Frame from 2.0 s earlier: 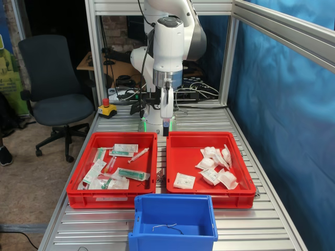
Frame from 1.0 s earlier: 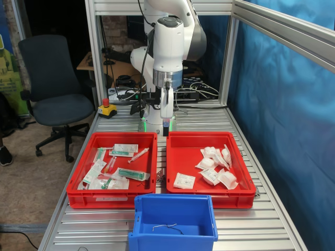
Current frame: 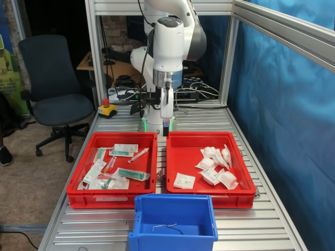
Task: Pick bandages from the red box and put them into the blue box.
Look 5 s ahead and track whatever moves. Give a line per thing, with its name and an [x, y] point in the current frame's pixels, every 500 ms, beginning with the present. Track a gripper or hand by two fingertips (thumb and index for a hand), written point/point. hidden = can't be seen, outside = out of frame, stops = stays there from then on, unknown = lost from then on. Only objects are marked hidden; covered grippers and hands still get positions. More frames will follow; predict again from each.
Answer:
gripper: [165, 121]/[165, 132] [165, 121]/[165, 132] [165, 121]/[165, 132] [165, 121]/[165, 132] [171, 121]/[172, 132] [187, 131]/[191, 143] [196, 153]/[201, 166] [201, 160]/[207, 174] [208, 163]/[214, 176] [211, 163]/[218, 177] [211, 165]/[218, 179]

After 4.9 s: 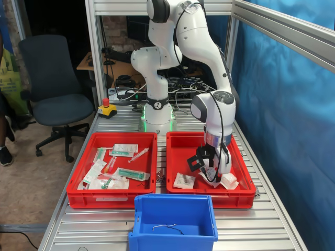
white bandage packet with printed label: [210, 177] [208, 178] [205, 180] [205, 180] [205, 180] [205, 176] [207, 167] [202, 160] [183, 158] [166, 172] [165, 176]
gripper: [211, 165]/[218, 179] [209, 167]/[215, 181] [206, 170]/[209, 180] [207, 173]/[209, 178] [208, 176]/[208, 177] [207, 172]/[207, 173] [210, 158]/[211, 160] [207, 152]/[208, 153] [187, 147]/[186, 147] [167, 163]/[167, 164] [169, 167]/[168, 168]

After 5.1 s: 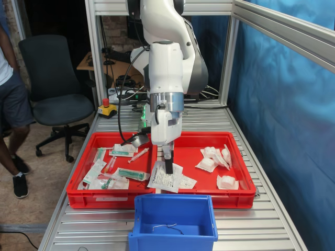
white bandage packet with printed label: [165, 177] [163, 190] [166, 217] [167, 233] stops
hand on the left: outside outside outside [30, 29]/[40, 36] [65, 39]/[69, 46] [63, 35]/[64, 42] [61, 34]/[62, 42] stops
hand on the right: [15, 72]/[18, 76] [30, 66]/[33, 70] [53, 64]/[57, 68] [86, 61]/[91, 66] [129, 67]/[133, 71] [132, 76]/[138, 83] [132, 73]/[139, 80] stops
gripper: [169, 167]/[169, 168] [170, 167]/[170, 167] [171, 167]/[170, 168] [171, 168]/[170, 169] [172, 167]/[168, 171] [178, 165]/[173, 171] [189, 160]/[189, 165] [182, 147]/[183, 155] [175, 131]/[176, 140] [167, 124]/[168, 133] [154, 119]/[152, 129]

